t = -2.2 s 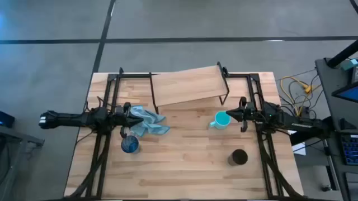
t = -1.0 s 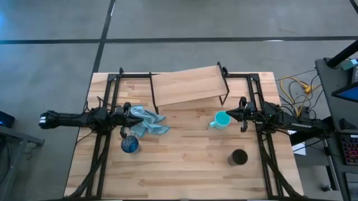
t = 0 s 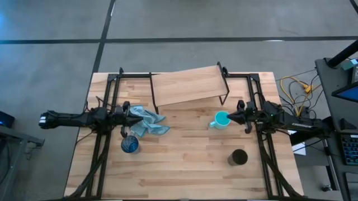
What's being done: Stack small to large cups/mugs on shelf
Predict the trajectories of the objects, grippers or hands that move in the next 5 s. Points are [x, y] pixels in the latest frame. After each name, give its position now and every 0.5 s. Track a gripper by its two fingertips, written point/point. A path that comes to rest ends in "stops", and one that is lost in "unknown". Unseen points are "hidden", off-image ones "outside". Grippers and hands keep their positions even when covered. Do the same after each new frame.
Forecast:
turquoise mug: [221, 120] [221, 120] [221, 120] [221, 120] [221, 120] [221, 120] [219, 120] [214, 118] [209, 117] [204, 100] [204, 81]
robot's left gripper: [144, 118]/[144, 118] [140, 119]/[140, 119] [133, 103]/[133, 103] [129, 107]/[129, 107] [124, 105]/[124, 105] [117, 103]/[117, 103] [117, 103]/[117, 103] [117, 103]/[117, 103] [116, 102]/[116, 102] [115, 101]/[115, 101] [119, 101]/[119, 101]
robot's right gripper: [227, 116]/[227, 116] [232, 109]/[232, 109] [221, 114]/[221, 114] [226, 121]/[226, 121] [222, 123]/[223, 122] [223, 124]/[224, 122] [218, 124]/[219, 122] [220, 123]/[220, 122] [212, 123]/[212, 123] [202, 98]/[202, 98] [208, 84]/[208, 84]

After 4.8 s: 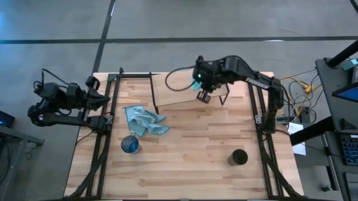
turquoise mug: [201, 83] [207, 79] [208, 79] [209, 80] [209, 81] [210, 81] [208, 78] [207, 77] [208, 77] [206, 80] [206, 80]
robot's left gripper: [116, 101]/[116, 101] [123, 102]/[123, 102] [124, 103]/[124, 103] [125, 103]/[125, 103] [125, 103]/[125, 103] [125, 103]/[125, 103] [125, 103]/[125, 103] [132, 100]/[132, 100] [130, 99]/[130, 99] [121, 90]/[121, 90] [119, 85]/[119, 85]
robot's right gripper: [205, 85]/[205, 85] [210, 83]/[210, 83] [210, 83]/[210, 83] [212, 85]/[212, 85] [213, 85]/[213, 85] [213, 85]/[213, 85] [211, 81]/[211, 81] [211, 80]/[211, 80] [212, 80]/[212, 80] [210, 84]/[210, 83] [210, 84]/[210, 84]

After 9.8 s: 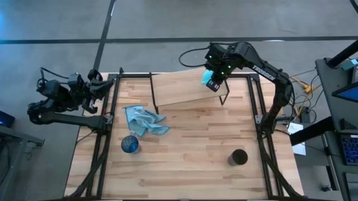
robot's right gripper: [214, 82]/[214, 82] [214, 82]/[214, 82] [213, 84]/[215, 81] [214, 83]/[214, 83] [209, 85]/[209, 85] [194, 83]/[194, 83] [194, 82]/[194, 82] [202, 82]/[202, 82] [205, 81]/[205, 81] [197, 96]/[197, 96] [199, 120]/[199, 120]

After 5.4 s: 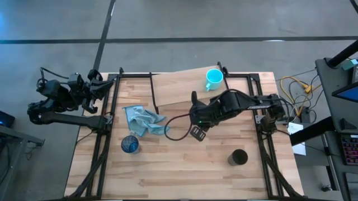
robot's left gripper: [120, 85]/[120, 85] [120, 85]/[120, 85] [120, 85]/[120, 85] [120, 84]/[120, 84] [126, 99]/[126, 99] [124, 122]/[124, 122] [131, 131]/[131, 131] [130, 147]/[130, 147] [136, 133]/[136, 133] [123, 134]/[123, 135] [128, 130]/[129, 135]
robot's right gripper: [199, 125]/[200, 124] [201, 135]/[203, 130] [202, 146]/[204, 141] [200, 147]/[202, 143] [194, 149]/[196, 146] [193, 149]/[194, 146] [193, 150]/[195, 147] [196, 154]/[197, 151] [199, 160]/[200, 157] stops

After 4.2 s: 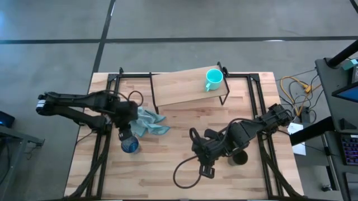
blue translucent tumbler: [131, 145] [131, 145] [131, 145] [131, 145] [131, 145] [131, 144] [135, 142] [146, 136] [161, 123] [179, 92] [178, 89]
robot's left gripper: [132, 133]/[132, 133] [123, 133]/[124, 136] [130, 131]/[131, 135] [133, 132]/[134, 136] [132, 134]/[133, 138] [129, 134]/[130, 138] [132, 137]/[132, 137] [142, 123]/[142, 123] [153, 112]/[153, 112] [171, 83]/[171, 83] [174, 80]/[174, 80]
robot's right gripper: [199, 160]/[199, 157] [199, 160]/[199, 157] [199, 160]/[200, 157] [199, 160]/[200, 157] [199, 160]/[200, 157] [199, 160]/[199, 157] [199, 159]/[199, 156] [196, 154]/[197, 151] [196, 153]/[197, 150] [196, 150]/[197, 148] [200, 122]/[201, 120]

